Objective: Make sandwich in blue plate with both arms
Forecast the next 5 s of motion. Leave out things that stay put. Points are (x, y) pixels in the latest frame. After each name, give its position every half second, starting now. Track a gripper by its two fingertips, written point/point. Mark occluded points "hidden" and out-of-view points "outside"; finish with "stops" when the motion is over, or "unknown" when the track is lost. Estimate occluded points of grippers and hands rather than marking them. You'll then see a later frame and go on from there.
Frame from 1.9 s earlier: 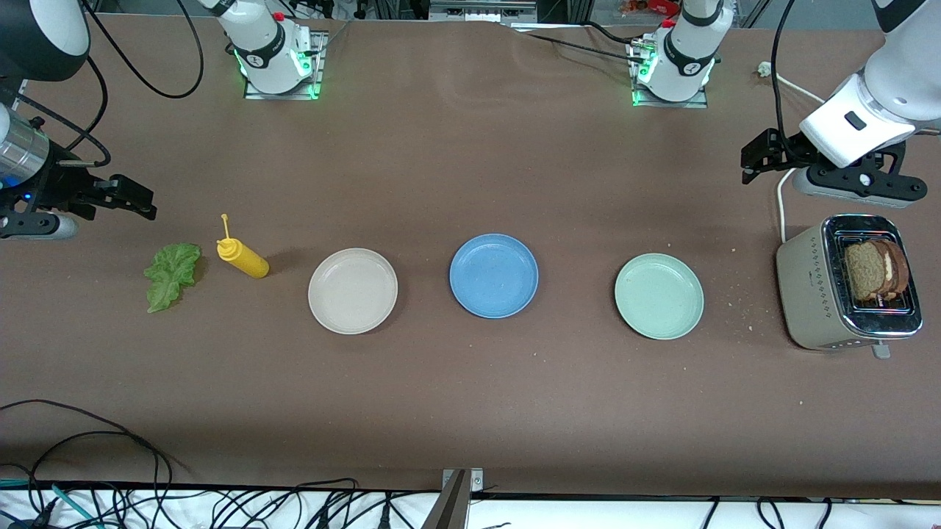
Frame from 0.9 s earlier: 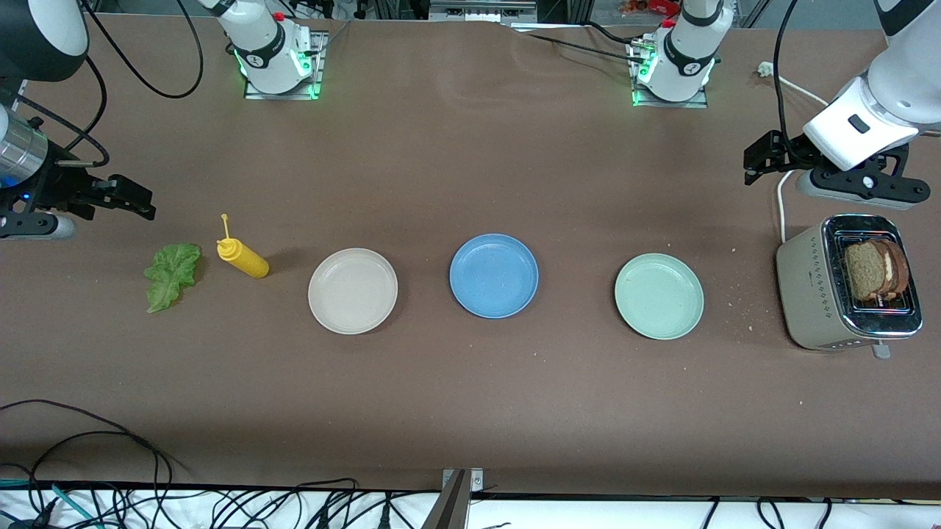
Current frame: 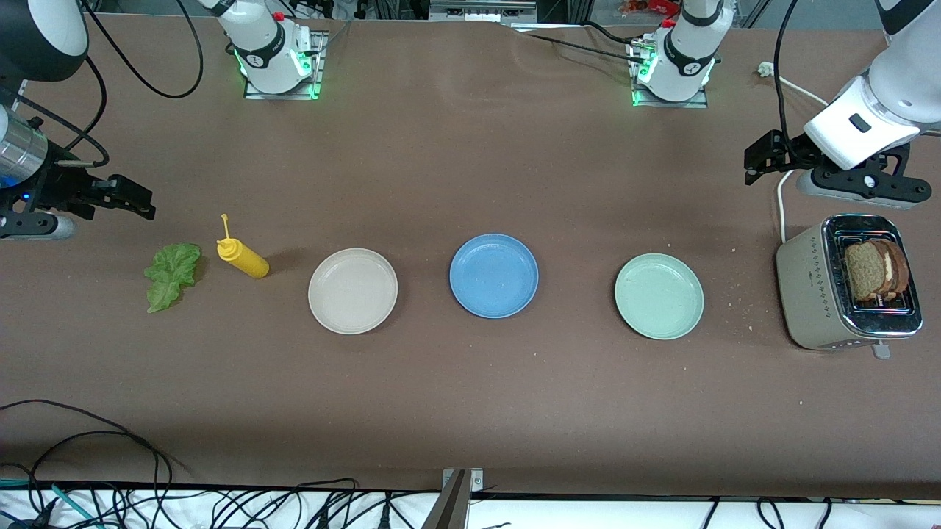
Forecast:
robot's left gripper: (749, 179)/(808, 189) (749, 179)/(808, 189) (749, 179)/(808, 189) (752, 183)/(812, 193) (796, 204)/(853, 215) (849, 255)/(898, 264) (851, 270)/(900, 277) (849, 268)/(895, 274) (837, 253)/(870, 255) (850, 254)/(858, 254) (874, 235)/(881, 236)
robot's right gripper: (95, 215)/(151, 215) (95, 215)/(151, 215) (96, 215)/(151, 214) (96, 214)/(152, 214) (96, 214)/(152, 215) (97, 214)/(152, 214) (94, 218)/(148, 220) (92, 223)/(145, 226) (105, 238)/(154, 239) (117, 249)/(163, 247) (134, 255)/(176, 252)

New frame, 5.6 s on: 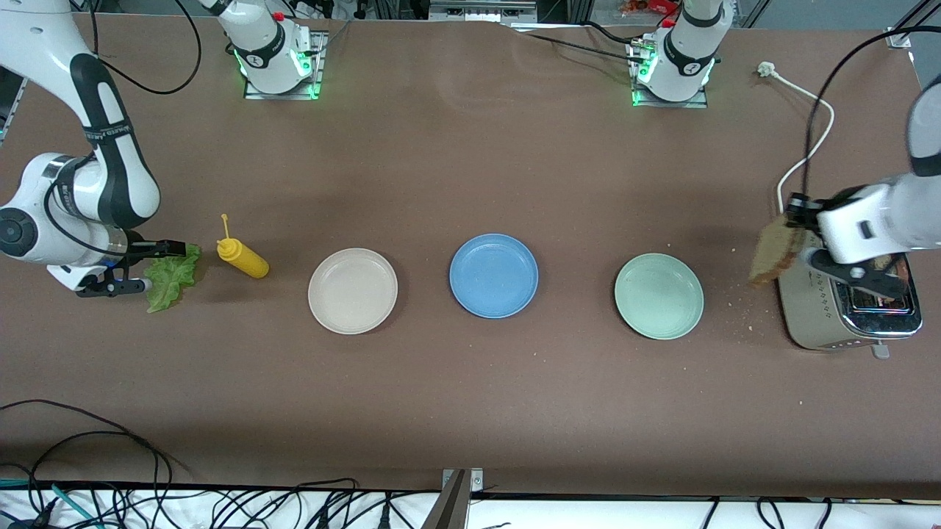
green lettuce leaf: (172, 275) (172, 275) (168, 274) (157, 274) (140, 276) (128, 275) (164, 268) (261, 259) (384, 277) (471, 282) (492, 286)
slice of brown bread: (776, 250) (621, 256) (528, 259) (480, 263) (486, 269) (496, 275) stops
robot's left gripper: (786, 220)/(791, 222) (632, 229)/(635, 232) (523, 252)/(526, 253) (493, 249)/(495, 250) (500, 254)/(511, 260) (532, 262)/(556, 279) (597, 269)/(628, 293) (688, 248)/(733, 277) (758, 224)/(815, 250) (766, 224)/(822, 248) (766, 223)/(822, 248)
robot's right gripper: (142, 256)/(181, 252) (152, 264)/(189, 261) (169, 262)/(182, 261) (173, 264)/(176, 264) (149, 262)/(152, 262) (141, 261)/(144, 260) (173, 253)/(175, 252) (272, 238)/(275, 238) (389, 246)/(392, 245) (480, 256)/(482, 255) (497, 266)/(499, 265)

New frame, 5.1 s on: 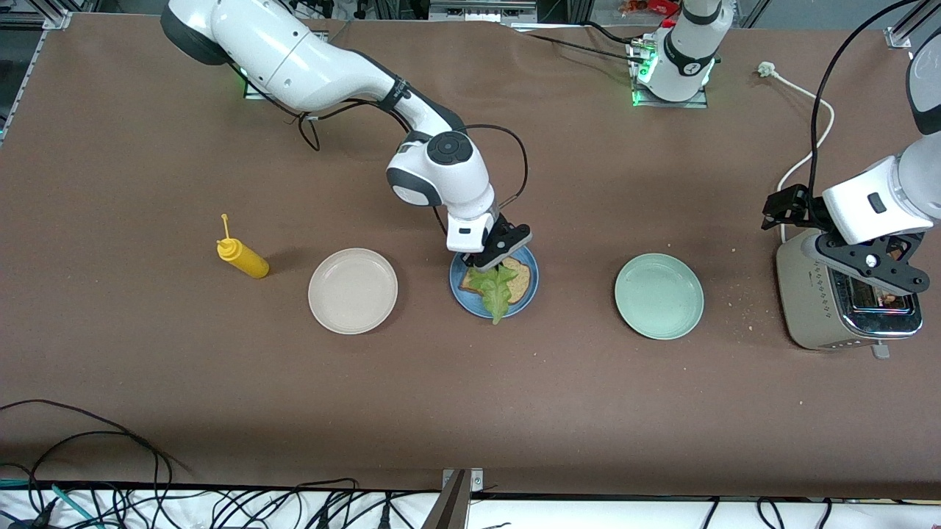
robot's right gripper: (497, 266)/(499, 265) (503, 261)/(506, 259) (492, 265)/(518, 251) (472, 253)/(512, 239) (394, 244)/(441, 230) (232, 260)/(272, 230) (169, 269)/(184, 226) (174, 269)/(175, 223) (198, 270)/(197, 228) (216, 273)/(216, 233) (245, 276)/(244, 237)

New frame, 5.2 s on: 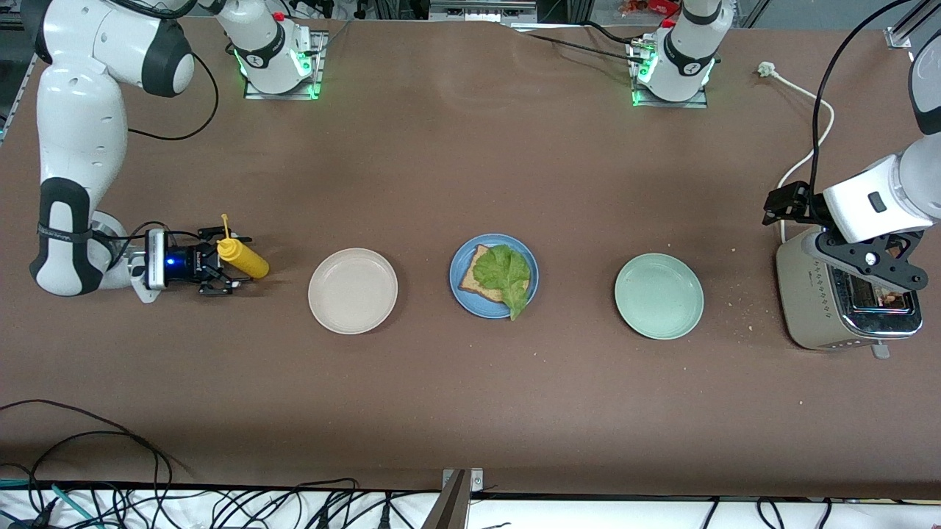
yellow mustard bottle: (243, 257) (223, 275) (210, 302) (240, 315) (327, 303) (409, 271) (433, 251) (437, 243) (437, 235) (437, 228) (425, 213)
robot's left gripper: (768, 219)/(823, 243) (768, 219)/(823, 243) (766, 218)/(822, 242) (767, 216)/(822, 241) (769, 212)/(824, 236) (774, 209)/(830, 232) (780, 209)/(835, 232) (844, 220)/(897, 233) (880, 254)/(929, 262) (879, 266)/(924, 271) (885, 269)/(900, 271)
robot's right gripper: (252, 276)/(250, 239) (256, 275)/(255, 260) (238, 304)/(238, 299) (272, 310)/(273, 308) (344, 305)/(345, 302) (419, 273)/(421, 272) (444, 260)/(445, 258) (431, 259)/(431, 258) (427, 258)/(428, 257) (426, 254)/(427, 253) (422, 229)/(423, 228)

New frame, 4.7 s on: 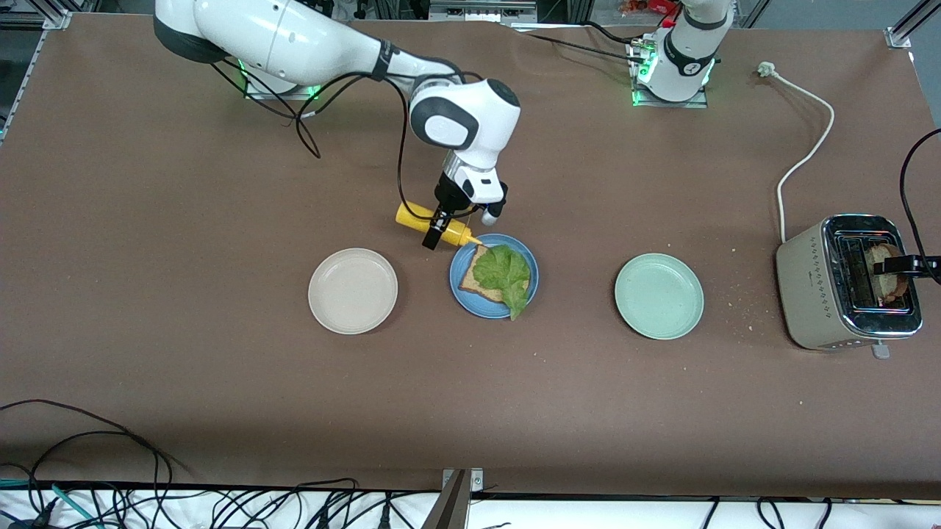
yellow mustard bottle: (437, 225) (412, 207) (330, 232) (201, 258) (201, 261) (200, 264) (214, 264) (219, 265) stops
slice of brown bread: (887, 272) (889, 269) (896, 253) (841, 222) (692, 223) (542, 225) (496, 252) (497, 267) (502, 270) stops
robot's left gripper: (877, 269)/(911, 272) (890, 269)/(897, 269) (917, 244)/(922, 245) (869, 203)/(874, 204) (700, 193)/(704, 195) (540, 213)/(544, 214) (493, 246)/(496, 246) (518, 266)/(520, 267) (512, 258)/(524, 271) (514, 259)/(528, 278) (526, 261)/(543, 282)
robot's right gripper: (429, 243)/(429, 242) (408, 224)/(409, 222) (325, 233)/(327, 231) (215, 258)/(216, 255) (210, 263)/(209, 260) (228, 260)/(228, 258) (241, 258)/(241, 256) (248, 261)/(247, 259) (247, 267)/(247, 265) (249, 276)/(246, 256) (232, 286)/(228, 248)

